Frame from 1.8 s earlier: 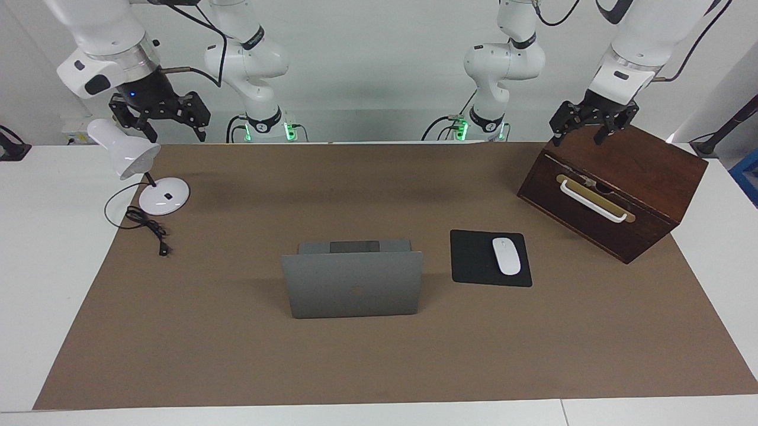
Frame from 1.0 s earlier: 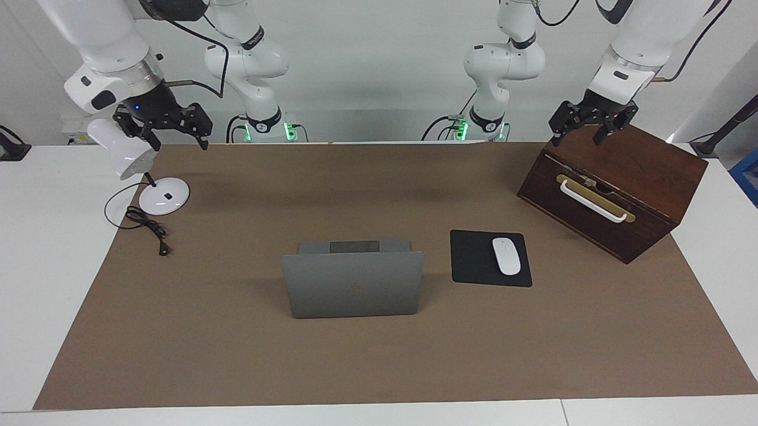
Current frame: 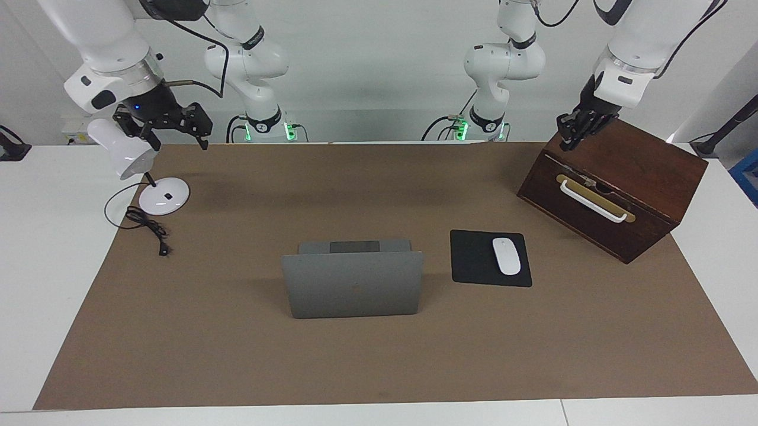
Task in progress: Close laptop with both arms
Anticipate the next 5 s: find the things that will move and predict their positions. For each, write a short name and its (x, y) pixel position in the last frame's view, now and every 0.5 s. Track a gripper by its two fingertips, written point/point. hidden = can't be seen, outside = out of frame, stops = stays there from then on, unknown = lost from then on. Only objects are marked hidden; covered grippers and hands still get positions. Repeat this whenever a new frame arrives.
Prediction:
robot's left gripper: (566, 148)/(569, 147) (552, 151)/(553, 151) (530, 159)/(530, 159) (522, 164)/(522, 164) (508, 176)/(508, 176) (492, 179)/(492, 179) (485, 181)/(484, 180) (474, 190)/(474, 190) (457, 204)/(457, 204) (444, 217)/(444, 217) (429, 219)/(428, 219)
robot's right gripper: (160, 147)/(204, 146) (160, 147)/(204, 146) (161, 147)/(205, 146) (160, 144)/(204, 143) (165, 139)/(210, 137) (174, 140)/(219, 135) (191, 142)/(235, 131) (203, 148)/(244, 130) (218, 159)/(252, 136) (239, 165)/(267, 142) (255, 167)/(278, 145)

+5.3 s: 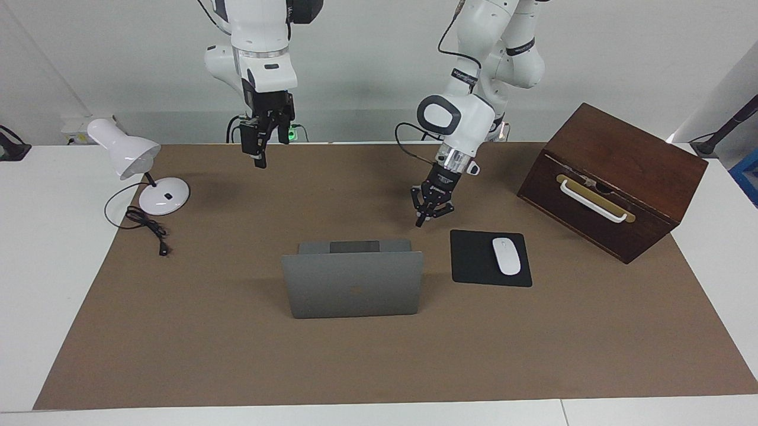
robot's left gripper: (419, 226)/(419, 226) (410, 240)/(410, 240) (407, 246)/(406, 246) stops
robot's right gripper: (261, 166)/(283, 144) (283, 169)/(299, 148) (287, 167)/(301, 148) (293, 166)/(304, 147) (304, 172)/(312, 153) (311, 187)/(318, 167) (309, 206)/(316, 191) (297, 206)/(297, 206) (288, 213)/(288, 213) (291, 228)/(291, 228) (304, 247)/(304, 247)

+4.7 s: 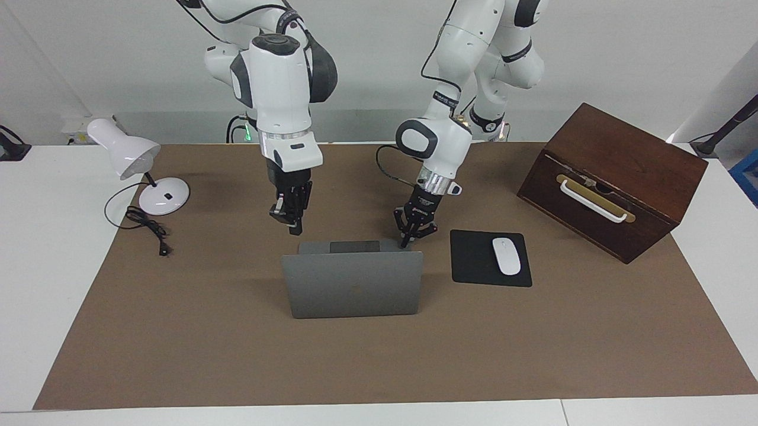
robot's right gripper: (297, 235)/(297, 235) (303, 253)/(303, 253) (318, 259)/(318, 258) (329, 271)/(330, 271) (339, 273)/(339, 273) (346, 271)/(347, 271) (348, 271)/(348, 271) (348, 269)/(348, 269) (348, 265)/(349, 265) stops

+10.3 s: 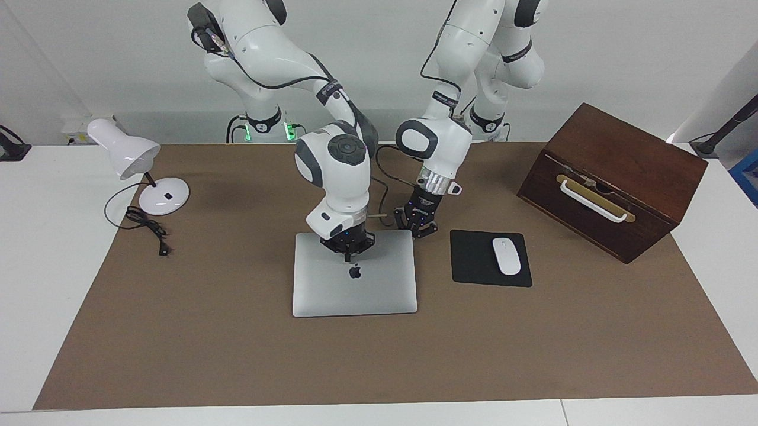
robot's left gripper: (403, 248)/(403, 248) (403, 248)/(403, 248) (403, 248)/(403, 248) (404, 248)/(404, 248) (401, 245)/(401, 245) (396, 240)/(395, 239) (386, 225)/(386, 225) (388, 215)/(388, 215) (395, 210)/(395, 210) (420, 217)/(420, 217) (453, 232)/(453, 231)
robot's right gripper: (347, 260)/(348, 260) (345, 250)/(345, 250) (342, 242)/(343, 242) (333, 234)/(333, 234) (309, 229)/(309, 229) (273, 221)/(274, 221) (236, 208)/(237, 208) (196, 196)/(230, 192) (170, 174)/(218, 171) (141, 170)/(188, 171) (148, 169)/(194, 169)

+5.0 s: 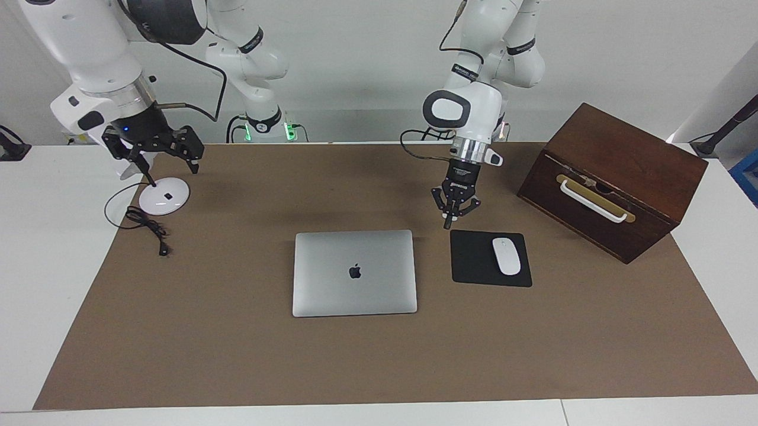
robot's left gripper: (451, 231)/(450, 231) (478, 239)/(478, 239) (516, 250)/(515, 250) (563, 272)/(563, 272) (599, 284)/(599, 284) (610, 268)/(609, 268) (619, 249)/(619, 249) (620, 211)/(620, 210) (625, 204)/(624, 194) (638, 209)/(635, 181) (629, 213)/(633, 187)
robot's right gripper: (148, 169)/(194, 169) (151, 150)/(199, 150) (153, 147)/(200, 147) (155, 151)/(201, 151) (156, 151)/(201, 151) (168, 151)/(211, 150) (167, 152)/(210, 151) stops

